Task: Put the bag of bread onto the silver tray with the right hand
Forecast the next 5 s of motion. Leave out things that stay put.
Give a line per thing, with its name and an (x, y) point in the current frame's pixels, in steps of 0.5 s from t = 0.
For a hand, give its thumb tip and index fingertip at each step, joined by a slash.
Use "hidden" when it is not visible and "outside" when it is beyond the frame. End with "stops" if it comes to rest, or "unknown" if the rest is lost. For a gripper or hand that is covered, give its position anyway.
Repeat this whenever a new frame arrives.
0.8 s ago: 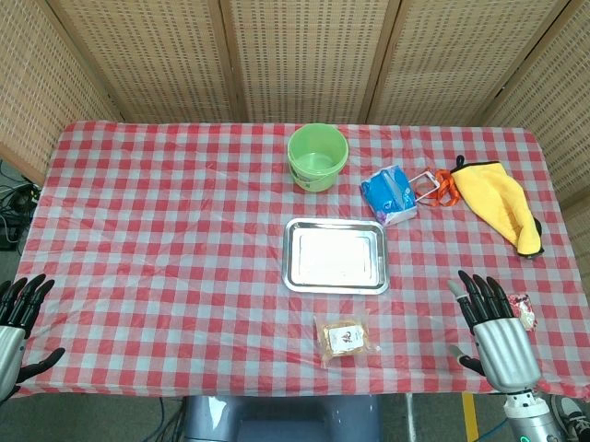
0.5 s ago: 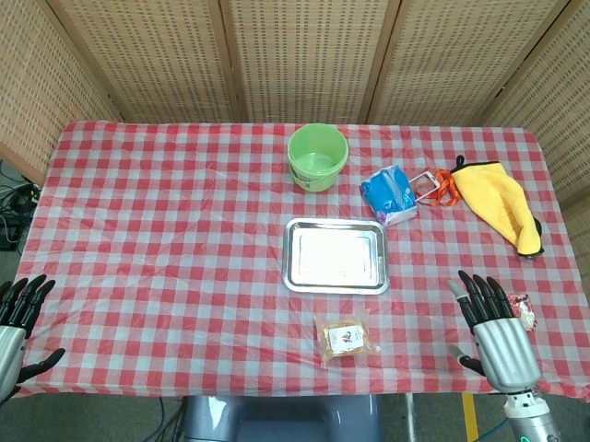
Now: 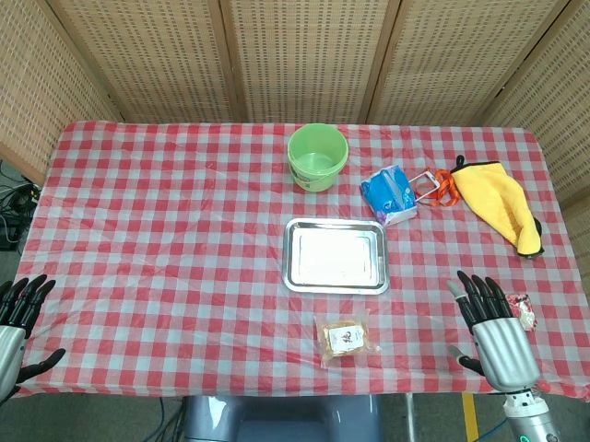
bag of bread: (345, 338) (345, 338) (345, 338) (345, 338) (345, 338) (345, 338) (345, 338) (348, 346) (350, 342) (344, 313) (328, 277)
right robot hand: (452, 349)/(448, 282) (451, 348)/(446, 282) (449, 346)/(444, 278) (446, 345)/(441, 278) (405, 362)/(382, 296) (373, 367)/(345, 307) (358, 369)/(332, 315) (357, 369)/(335, 324) (358, 362)/(337, 319) (352, 332)/(331, 288) (334, 295)/(314, 251)

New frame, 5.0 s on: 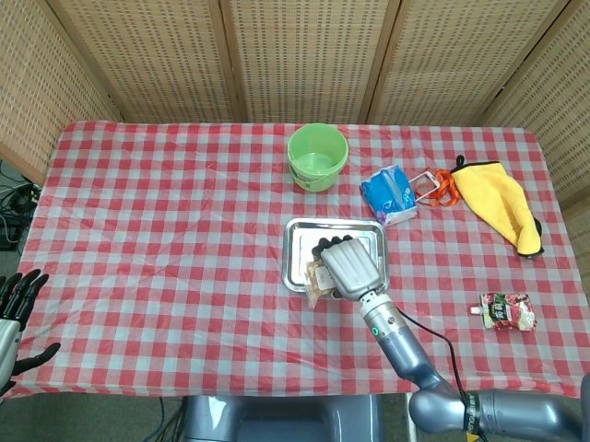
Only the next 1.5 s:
bag of bread: (328, 277) (330, 253) (328, 264) (328, 264)
right robot hand: (334, 295)/(314, 251) (336, 268)/(319, 227) (345, 274)/(325, 220) (362, 276)/(349, 221)

